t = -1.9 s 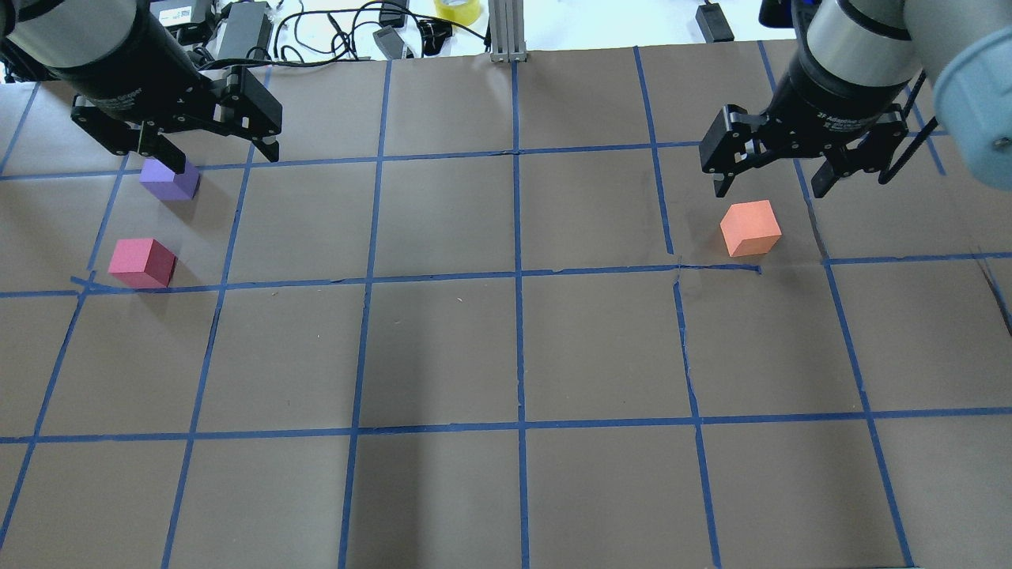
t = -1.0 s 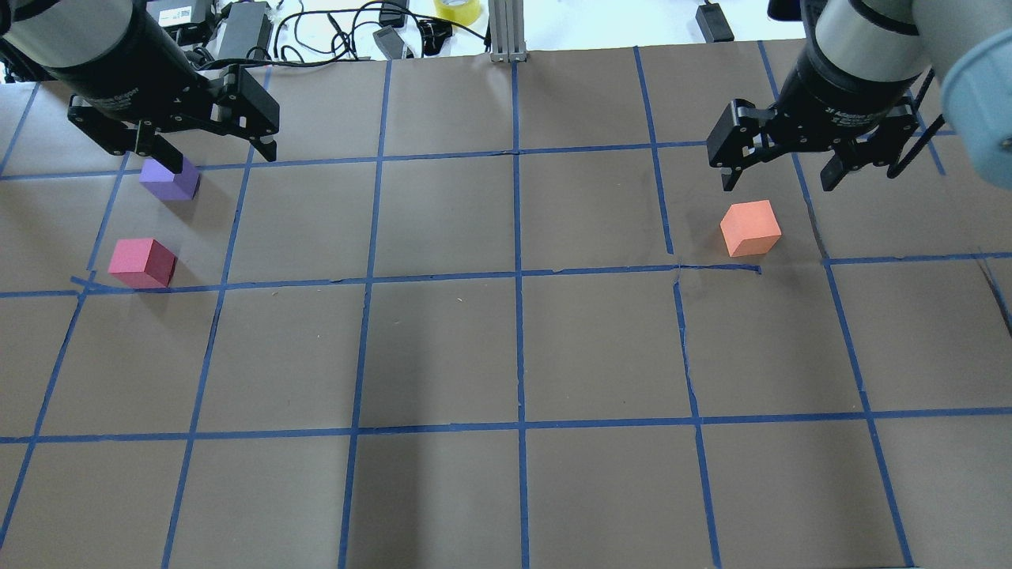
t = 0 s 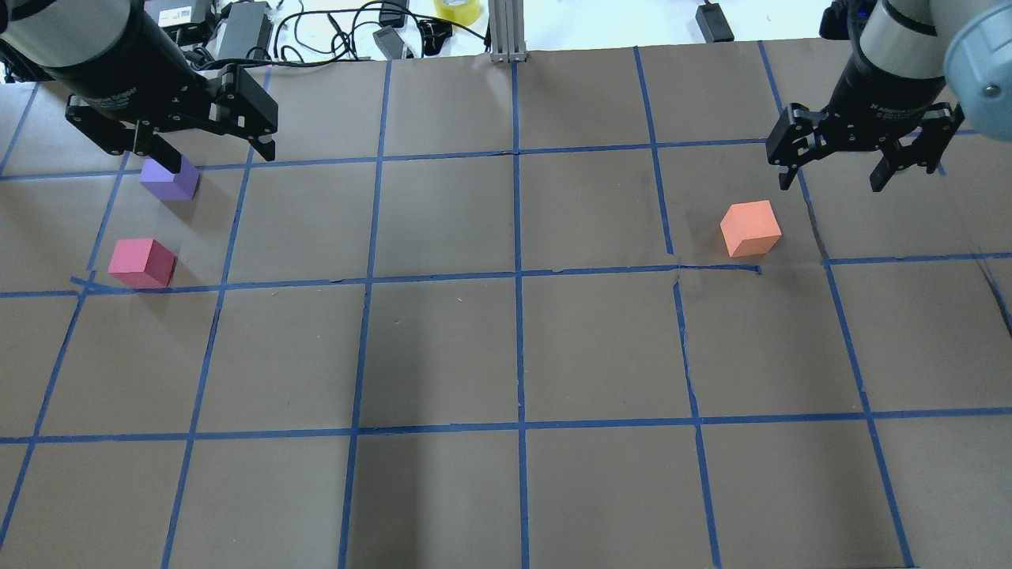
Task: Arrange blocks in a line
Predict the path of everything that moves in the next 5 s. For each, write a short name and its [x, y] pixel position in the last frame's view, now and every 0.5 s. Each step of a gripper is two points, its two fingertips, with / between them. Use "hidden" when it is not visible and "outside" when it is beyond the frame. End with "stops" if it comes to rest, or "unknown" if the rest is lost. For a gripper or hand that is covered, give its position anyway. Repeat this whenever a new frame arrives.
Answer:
orange block: [751, 229] [751, 229] [751, 229] [751, 229] [751, 229] [751, 229] [752, 196] [717, 163] [637, 156] [538, 176] [491, 204]
robot's right gripper: [785, 182]/[869, 184] [780, 159]/[853, 151] [751, 165]/[812, 154] [732, 187]/[788, 179] [725, 212]/[779, 204] [724, 230]/[773, 224] [737, 207]/[770, 203] [673, 151]/[709, 149] [567, 159]/[600, 160] [489, 188]/[520, 189] [468, 209]/[499, 209]

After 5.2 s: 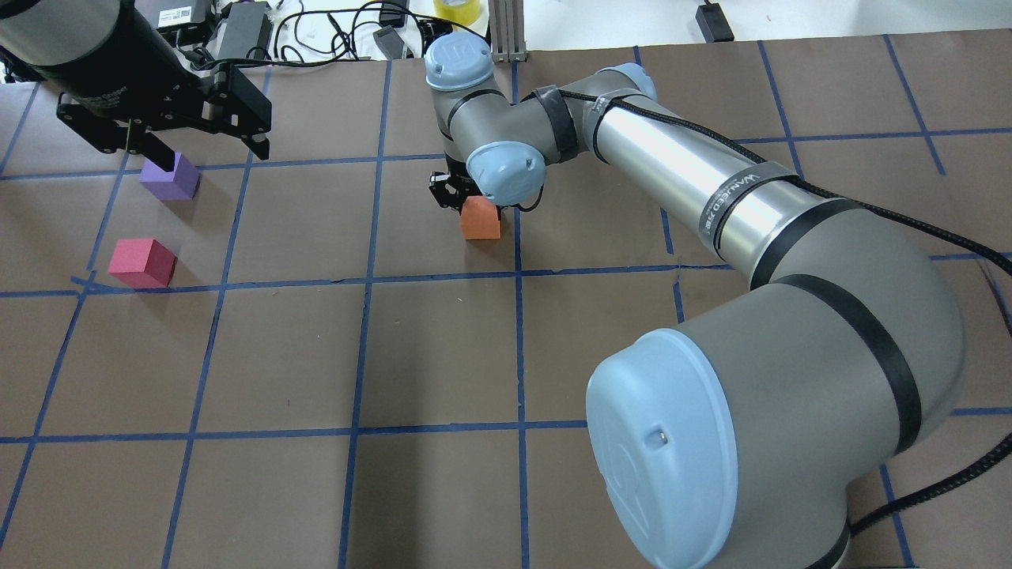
orange block: [481, 215] [484, 223] [484, 223] [484, 223] [484, 223] [484, 223] [484, 223] [484, 223] [484, 223] [465, 200] [400, 168]
robot's left gripper: [178, 164]/[264, 152] [176, 165]/[262, 152] [180, 149]/[264, 138] [204, 164]/[279, 148] [306, 153]/[370, 138] [396, 170]/[453, 158] [451, 186]/[504, 178] [455, 208]/[508, 204] [462, 222]/[511, 219] [467, 217]/[498, 214] [392, 149]/[423, 149]
robot's right gripper: [468, 215]/[500, 215] [470, 223]/[503, 224] [461, 211]/[515, 213] [532, 154]/[595, 158] [611, 156]/[683, 161] [641, 141]/[717, 144] [646, 146]/[723, 149] [670, 143]/[746, 149] [701, 151]/[775, 150] [702, 158]/[778, 157] [679, 166]/[755, 165]

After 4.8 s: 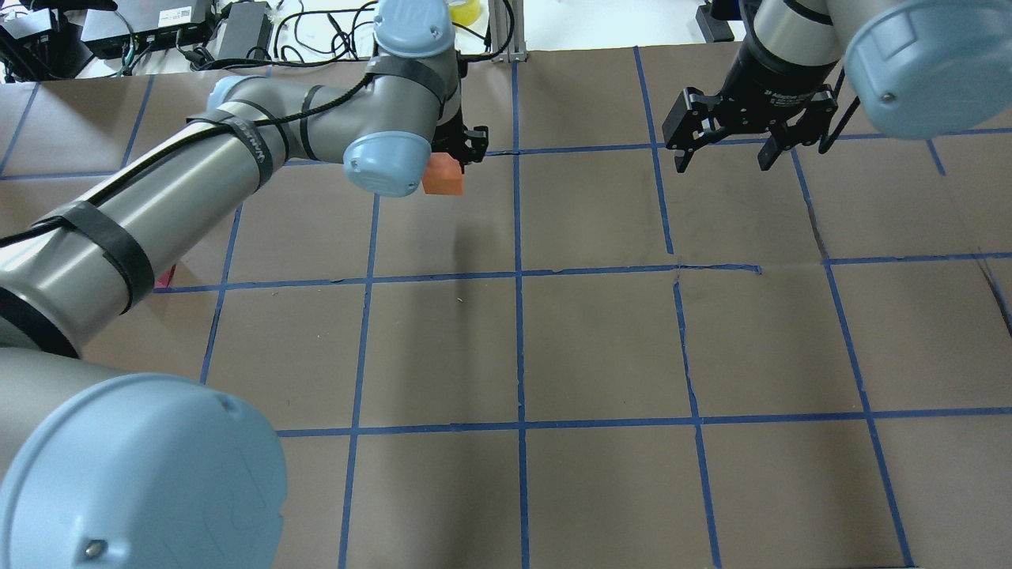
orange block: [443, 171] [332, 164] [228, 160] [192, 178] [156, 197] [146, 207] [151, 212] stops
robot's left gripper: [439, 176]/[468, 175] [305, 132]/[336, 132] [191, 169]/[221, 167] [134, 201]/[163, 198] [128, 202]/[157, 199] [137, 209]/[165, 208] [142, 213]/[169, 212] stops
robot's right gripper: [683, 165]/[760, 163] [681, 169]/[759, 169] [684, 173]/[766, 173] [676, 180]/[758, 179] [682, 184]/[764, 181] [698, 203]/[781, 197] [698, 206]/[780, 199] [703, 203]/[785, 195] stops

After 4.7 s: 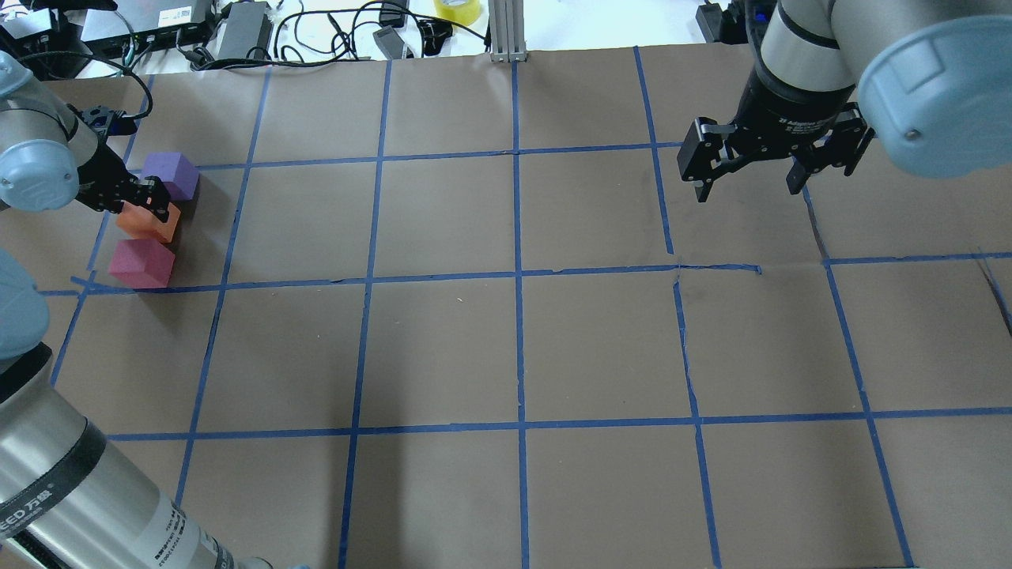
robot's left gripper: [140, 220]/[166, 219] [149, 217]/[174, 216] [148, 216]/[177, 215] [135, 211]/[183, 211] [115, 190]/[167, 189] [110, 170]/[172, 168] [197, 151]/[270, 142] [249, 149]/[329, 144] [242, 168]/[327, 163] [235, 178]/[322, 174] [231, 182]/[318, 178]
robot's right gripper: [704, 194]/[788, 187] [700, 201]/[783, 194] [705, 199]/[789, 191] [709, 199]/[794, 190] [721, 198]/[808, 188] [723, 198]/[811, 187] [712, 195]/[795, 185] [711, 193]/[793, 183] [711, 196]/[794, 186] [706, 196]/[786, 187] [698, 182]/[776, 173]

